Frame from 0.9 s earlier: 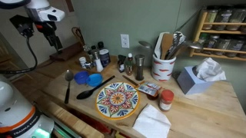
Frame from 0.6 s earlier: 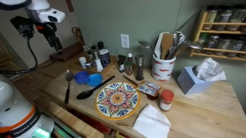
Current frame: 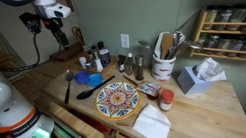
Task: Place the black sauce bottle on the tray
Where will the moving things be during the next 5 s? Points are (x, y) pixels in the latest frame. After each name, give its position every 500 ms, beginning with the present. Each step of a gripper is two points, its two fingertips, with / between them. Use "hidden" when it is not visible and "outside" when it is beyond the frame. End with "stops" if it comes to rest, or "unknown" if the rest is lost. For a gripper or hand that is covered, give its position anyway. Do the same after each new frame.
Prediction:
black sauce bottle: (121, 66) (121, 66) (121, 66) (121, 66) (121, 66) (121, 66) (121, 65) (118, 57) (115, 49) (105, 42) (86, 38)
gripper: (68, 50)/(61, 44) (90, 45)/(84, 41) (108, 47)/(101, 44) (116, 53)/(110, 50) (119, 58)/(114, 53) (119, 60)/(116, 57) (122, 62)/(120, 59) (121, 61)/(120, 59) (118, 50)/(117, 48) (103, 29)/(101, 28) (79, 24)/(76, 23)

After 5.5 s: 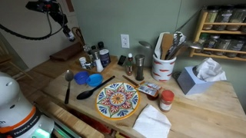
black sauce bottle: (69, 34) (67, 35) (68, 39) (73, 42) (81, 44) (83, 49) (85, 52) (86, 54) (87, 57) stops
gripper: (67, 28)/(64, 28) (65, 29)/(63, 28) (66, 33)/(64, 32) (73, 38)/(71, 37) (80, 40)/(78, 40) (83, 44)/(81, 44) (84, 47)/(82, 46) (85, 48)/(83, 48) (86, 50)/(85, 50) (88, 51)/(85, 50) (88, 47)/(82, 45)

